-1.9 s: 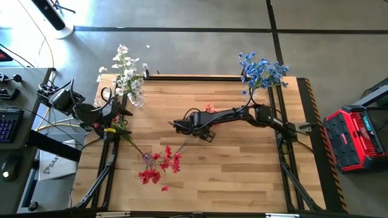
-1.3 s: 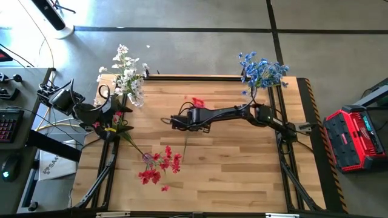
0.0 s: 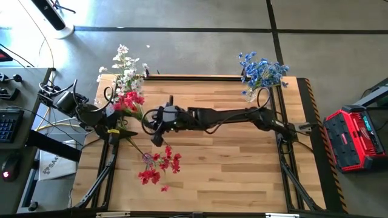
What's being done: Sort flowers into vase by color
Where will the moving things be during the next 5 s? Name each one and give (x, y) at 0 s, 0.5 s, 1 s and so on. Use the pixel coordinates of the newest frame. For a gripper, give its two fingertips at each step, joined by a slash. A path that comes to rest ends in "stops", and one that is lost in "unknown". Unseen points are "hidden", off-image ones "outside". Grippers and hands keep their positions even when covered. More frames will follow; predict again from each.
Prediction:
red flower stem: (139, 114) (129, 120) (127, 133) (125, 137) (125, 135) (125, 134) (126, 132) stops
red flower stem with spreading blooms: (159, 167) (159, 167) (159, 167) (160, 168) (163, 167) (166, 166) stops
robot's left gripper: (139, 117)/(139, 134) (128, 107)/(127, 123) (125, 100)/(124, 117) (128, 102)/(127, 119) (128, 103)/(127, 120) (128, 103)/(127, 120) (113, 89)/(112, 103) (104, 97)/(103, 103) (92, 107)/(92, 107) (97, 117)/(97, 117) (96, 116)/(96, 116)
robot's right gripper: (147, 124)/(147, 124) (133, 128)/(133, 128) (130, 139)/(130, 139) (131, 147)/(131, 147) (133, 151)/(133, 146) (132, 149)/(133, 142) (133, 139)/(135, 133) (147, 120)/(147, 120) (167, 110)/(167, 109) (175, 104)/(175, 104) (187, 103)/(187, 103)

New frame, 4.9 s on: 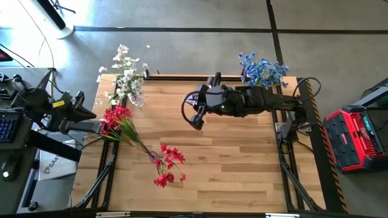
robot's left gripper: (97, 117)/(97, 117) (91, 119)/(91, 119) (93, 121)/(93, 121) (99, 124)/(99, 124) (102, 123)/(102, 123) (102, 123)/(102, 123) (109, 124)/(109, 124) (100, 128)/(100, 128) (105, 124)/(105, 124) (105, 127)/(105, 127) (102, 112)/(102, 112)
robot's right gripper: (186, 101)/(186, 101) (190, 94)/(190, 94) (208, 96)/(208, 96) (238, 90)/(238, 90) (256, 93)/(256, 93) (239, 108)/(239, 108) (233, 109)/(233, 109) (233, 113)/(233, 113) stops

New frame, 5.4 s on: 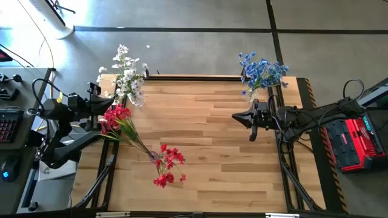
red flower stem with spreading blooms: (167, 164) (167, 164) (167, 164) (167, 164) (167, 164) (167, 164) (164, 165) (160, 165) (155, 166) (154, 170) (155, 175)
robot's left gripper: (114, 101)/(114, 101) (117, 99)/(117, 99) (114, 88)/(114, 88) (131, 94)/(131, 94) (129, 97)/(129, 97) (136, 95)/(136, 98) (145, 111)/(145, 114) (151, 124)/(150, 126) (154, 124)/(154, 126) stops
robot's right gripper: (232, 116)/(232, 116) (232, 117)/(232, 117) (231, 114)/(231, 114) (230, 114)/(230, 114) (221, 119)/(221, 119) (214, 123)/(214, 123) (214, 122)/(214, 122) (214, 122)/(214, 122) (219, 119)/(219, 119) (229, 123)/(229, 123) (217, 129)/(217, 128)

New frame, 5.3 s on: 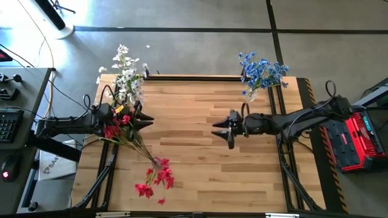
red flower stem: (130, 137) (132, 137) (132, 137) (132, 139) (132, 138) (134, 136) (135, 134) (138, 132) (143, 131) (149, 128) (156, 128)
red flower stem with spreading blooms: (156, 179) (166, 176) (166, 174) (168, 176) (169, 176) (169, 176) (169, 176) (168, 177) (166, 179) (162, 182) (158, 185)
red flower stem: (125, 142) (127, 142) (127, 142) (127, 142) (128, 142) (128, 141) (128, 140) (131, 139) (134, 138) (138, 136) (144, 136)
robot's left gripper: (154, 121)/(154, 123) (158, 120)/(157, 125) (159, 123)/(157, 128) (158, 122)/(157, 127) (156, 119)/(155, 125) (135, 102)/(135, 109) (110, 108)/(110, 108) (118, 113)/(118, 113) (129, 121)/(129, 121) (137, 120)/(137, 120) (149, 121)/(149, 121)
robot's right gripper: (212, 131)/(212, 126) (212, 132)/(213, 124) (214, 130)/(214, 123) (227, 122)/(227, 122) (230, 124)/(230, 120) (230, 125)/(230, 120) (230, 124)/(230, 121) (230, 125)/(230, 124) stops

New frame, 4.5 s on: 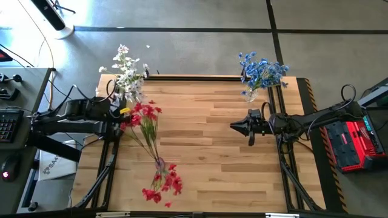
robot's left gripper: (137, 120)/(137, 120) (149, 121)/(149, 121) (144, 122)/(144, 123) (141, 126)/(141, 126) (145, 130)/(145, 130) (150, 134)/(150, 134) (150, 135)/(150, 135) (151, 134)/(151, 134) (152, 133)/(152, 133) (152, 132)/(152, 132) (154, 134)/(154, 134)
robot's right gripper: (230, 126)/(230, 125) (230, 128)/(230, 127) (230, 130)/(230, 129) (230, 130)/(230, 129) (230, 131)/(230, 130) (231, 132)/(231, 132) (241, 126)/(241, 126) (243, 124)/(243, 124) (244, 125)/(244, 125) (245, 120)/(245, 120) (245, 121)/(245, 121)

